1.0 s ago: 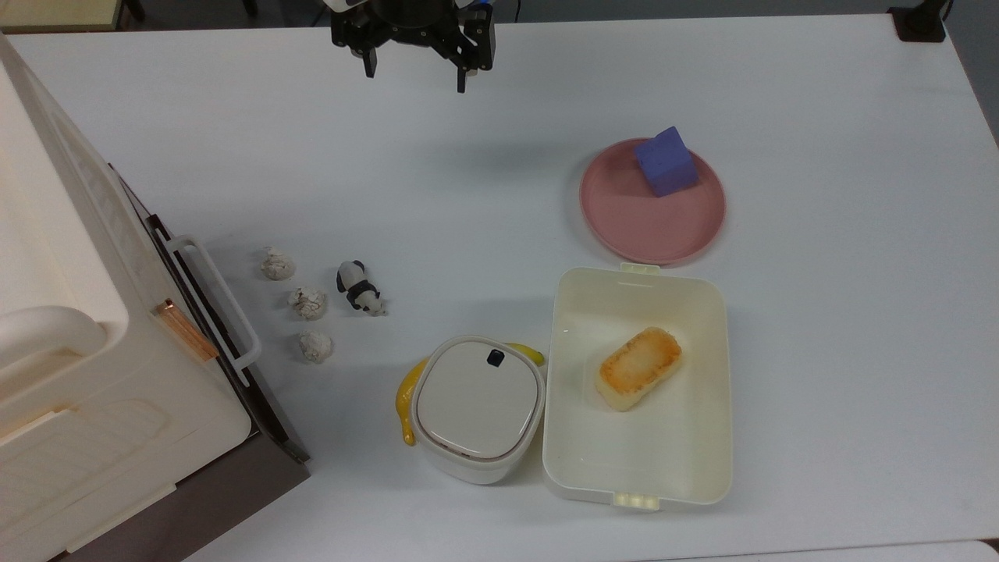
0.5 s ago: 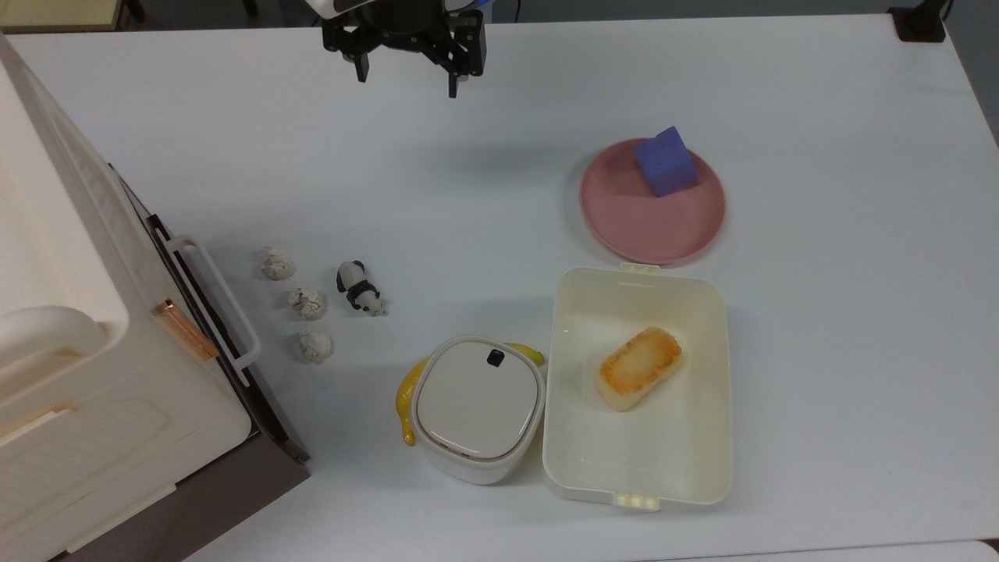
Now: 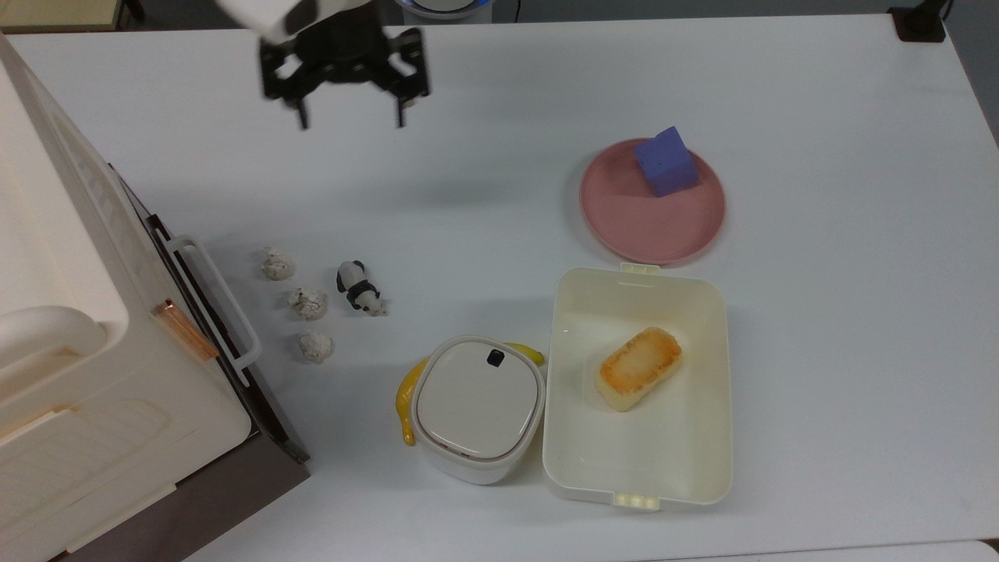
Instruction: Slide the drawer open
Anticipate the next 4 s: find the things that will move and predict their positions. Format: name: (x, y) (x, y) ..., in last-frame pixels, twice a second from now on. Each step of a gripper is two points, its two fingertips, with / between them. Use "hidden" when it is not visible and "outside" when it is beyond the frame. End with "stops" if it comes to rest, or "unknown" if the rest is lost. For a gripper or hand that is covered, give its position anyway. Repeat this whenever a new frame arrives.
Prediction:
brown wooden drawer with white handle: (137, 342) (137, 342) (137, 342) (137, 342) (139, 341) (192, 316) (231, 298) stops
gripper: (308, 125)/(395, 122) (196, 204)/(284, 200) (205, 257)/(280, 253) (197, 271)/(259, 268) (198, 272)/(237, 269) (246, 249)/(269, 243) (316, 205)/(339, 196) (378, 185)/(447, 173) (378, 147)/(460, 148)

